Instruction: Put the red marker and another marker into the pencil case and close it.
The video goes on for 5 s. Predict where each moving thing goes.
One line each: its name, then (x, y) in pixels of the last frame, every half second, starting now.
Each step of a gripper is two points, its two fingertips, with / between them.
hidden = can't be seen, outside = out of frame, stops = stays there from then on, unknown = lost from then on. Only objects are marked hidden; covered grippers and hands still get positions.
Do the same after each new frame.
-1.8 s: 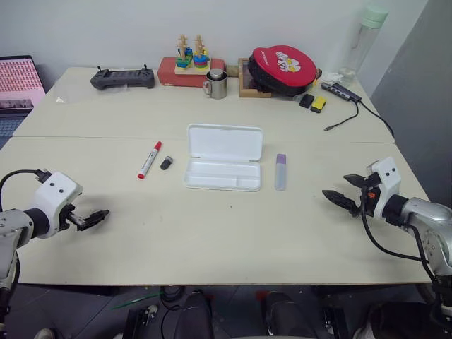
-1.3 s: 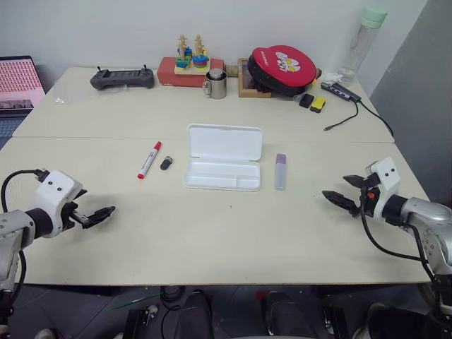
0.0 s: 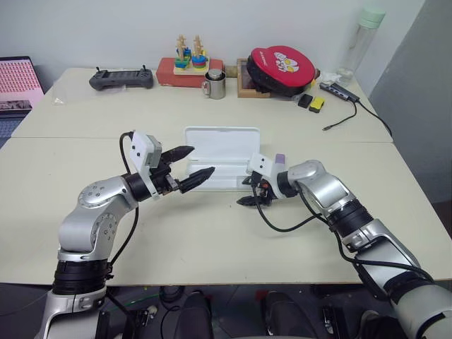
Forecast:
white plastic pencil case: (224, 157) (226, 157) (219, 176) (218, 180) stops
red-capped white marker: hidden (150, 160) (150, 160) (150, 160) (150, 160) (150, 160) (147, 156) (204, 133) (215, 176) (215, 189) (215, 191)
left gripper: (215, 168)/(195, 148) (201, 173)/(181, 153) (183, 183)/(162, 164) (156, 174)/(131, 164) (145, 167)/(121, 163) (149, 171)/(136, 167) (146, 169)/(140, 166) (195, 146)/(190, 138) (200, 180)/(198, 171) (214, 187)/(211, 170) (233, 183)/(229, 156)
right gripper: (237, 202)/(242, 183) (234, 192)/(237, 185) (233, 210)/(235, 204) (225, 201)/(230, 182) (217, 183)/(228, 154) (219, 171)/(233, 142) (222, 164)/(237, 135) (253, 153)/(269, 125) (267, 161)/(284, 134) (268, 169)/(287, 148) (267, 175)/(288, 162)

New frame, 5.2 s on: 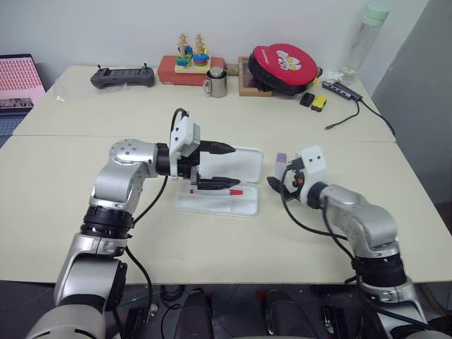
purple-capped highlighter: (281, 172) (281, 172) (279, 168) (265, 101) (199, 182) (201, 195) (202, 203) stops
small black USB drive: hidden hidden hidden hidden (167, 163) (167, 163) (167, 163) (167, 163) (167, 163) (160, 158) (168, 149)
left gripper: (240, 182)/(236, 150) (250, 177)/(239, 147) (249, 173)/(237, 144) (212, 161)/(195, 136) (155, 213)/(136, 191) (153, 194)/(131, 175) (151, 173)/(127, 158) (171, 172)/(146, 163) (176, 167)/(159, 162) (166, 160)/(156, 157) (174, 151)/(167, 148)
right gripper: (267, 178)/(288, 167) (270, 181)/(287, 173) (278, 179)/(285, 175) (264, 119)/(278, 112) (211, 192)/(215, 180) (209, 203)/(214, 188) (204, 202)/(211, 179) (185, 157)/(202, 127) (185, 146)/(206, 115) (191, 142)/(213, 112) (212, 149)/(233, 119)

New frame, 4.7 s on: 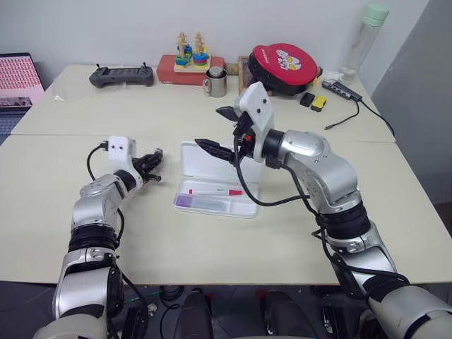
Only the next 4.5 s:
white plastic pencil case: (219, 180) (219, 180) (219, 180) (219, 180) (219, 180) (217, 187) (215, 198) stops
small black USB drive: (157, 155) (186, 164) (231, 200) (239, 206) (239, 206) (239, 206) hidden hidden hidden hidden
left gripper: (162, 157)/(154, 155) (192, 166)/(186, 161) (238, 203)/(235, 194) (237, 202)/(230, 181) (197, 168)/(181, 148) (180, 163)/(161, 144) (186, 177)/(168, 158) (180, 172)/(159, 156) (173, 167)/(150, 154) (151, 159)/(124, 150)
right gripper: (194, 140)/(215, 110) (221, 160)/(240, 130) (244, 187)/(260, 157) (246, 167)/(261, 142) (245, 138)/(248, 126) (239, 154)/(238, 149) (234, 184)/(237, 181) (234, 185)/(237, 180) (234, 186)/(238, 179) (261, 174)/(268, 165)

